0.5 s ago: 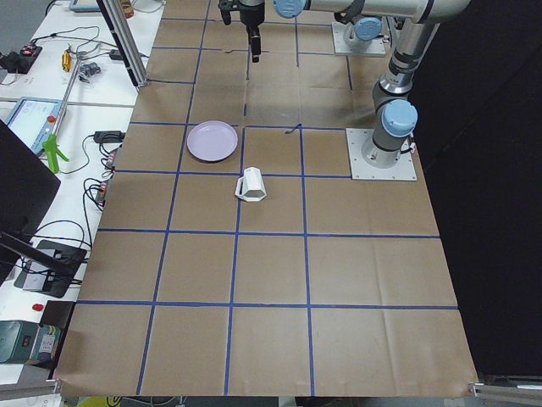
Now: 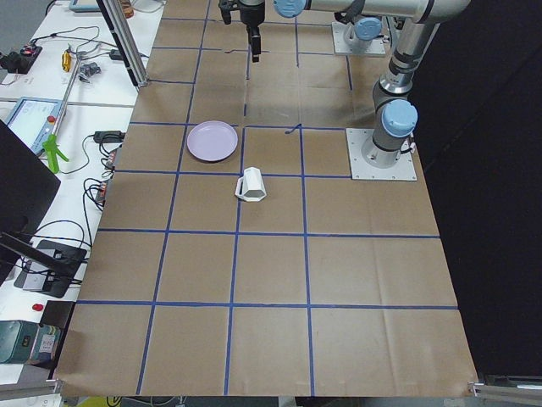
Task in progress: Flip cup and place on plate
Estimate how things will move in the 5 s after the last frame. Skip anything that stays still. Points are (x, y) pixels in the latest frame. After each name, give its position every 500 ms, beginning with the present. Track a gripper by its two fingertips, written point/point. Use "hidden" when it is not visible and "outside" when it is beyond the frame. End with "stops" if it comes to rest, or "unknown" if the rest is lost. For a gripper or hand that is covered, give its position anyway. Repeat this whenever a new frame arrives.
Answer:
white faceted cup: (252, 185) (252, 185) (252, 185) (252, 185) (252, 185) (252, 185) (252, 185) (252, 185) (252, 182) (252, 177) (252, 173)
black robot gripper: (256, 62)/(256, 58) (250, 89)/(250, 84) (244, 117)/(244, 111) (247, 135)/(247, 133) (252, 151)/(252, 155) (256, 167)/(256, 175) (257, 172)/(256, 182) (257, 177)/(256, 188) (256, 177)/(256, 187) (254, 174)/(254, 181) (252, 171)/(252, 176)

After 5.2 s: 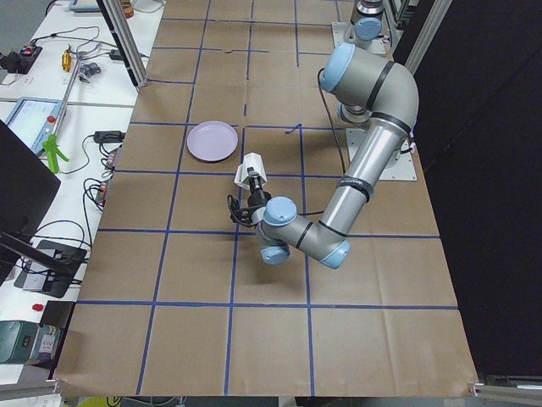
white faceted cup: (252, 170) (255, 148) (243, 122) (234, 119) (224, 119) (216, 119) (217, 123) (217, 127) stops
black robot gripper: (251, 170)/(252, 174) (254, 140)/(255, 144) (244, 121)/(244, 119) (234, 116)/(234, 114) (225, 113)/(225, 110) (216, 109)/(216, 106) (221, 107)/(221, 103) (225, 104)/(225, 100) (229, 102)/(229, 97) (249, 80)/(249, 75) (259, 71)/(259, 66)

